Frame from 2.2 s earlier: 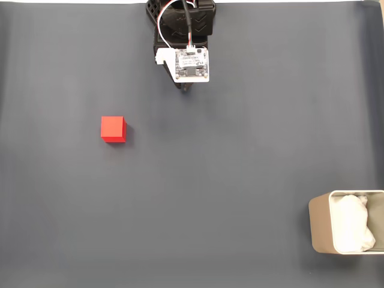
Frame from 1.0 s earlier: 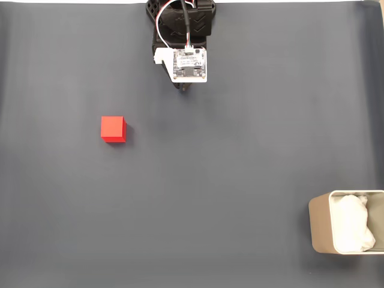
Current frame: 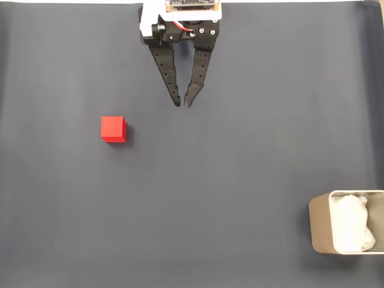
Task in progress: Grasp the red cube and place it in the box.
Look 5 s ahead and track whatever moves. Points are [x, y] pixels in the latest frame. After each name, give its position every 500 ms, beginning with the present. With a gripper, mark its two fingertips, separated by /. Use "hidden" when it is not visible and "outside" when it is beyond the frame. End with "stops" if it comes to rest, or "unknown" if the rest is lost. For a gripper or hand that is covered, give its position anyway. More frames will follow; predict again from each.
black robot gripper: [178, 106]/[188, 106] [138, 94]/[147, 98] [101, 87]/[107, 92] [92, 93]/[106, 104] [93, 104]/[121, 121] [93, 109]/[131, 129] [93, 114]/[139, 135] [92, 119]/[146, 141] [94, 122]/[148, 143] [97, 124]/[149, 145] [100, 126]/[153, 146]

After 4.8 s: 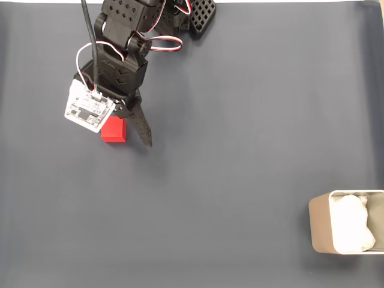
red cube: [113, 129] [114, 130] [119, 132] [122, 132] [125, 136] [129, 146] [143, 161] [240, 181] [320, 193] [354, 207] [368, 216]
black robot gripper: [98, 126]/[151, 146] [103, 127]/[157, 145] [108, 128]/[163, 145] [111, 129]/[150, 144] [113, 133]/[140, 146] [117, 143]/[145, 153] [130, 158]/[160, 165] [220, 184]/[256, 172] [301, 201]/[332, 179] [335, 217]/[364, 193] [352, 225]/[378, 202]

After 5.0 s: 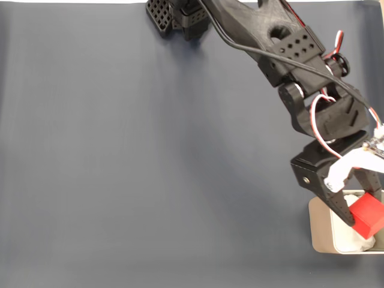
red cube: [368, 216] [374, 215] [375, 216] [372, 219] [370, 220] [354, 220] [343, 220] stops
black robot gripper: [352, 225]/[378, 202] [358, 225]/[382, 201] [359, 225]/[383, 202] [356, 228]/[382, 205] [354, 229]/[381, 206] [355, 228]/[383, 196] [354, 227]/[383, 188] [354, 227]/[383, 187] [345, 235]/[383, 198] [288, 199]/[319, 175] [221, 152]/[237, 143]

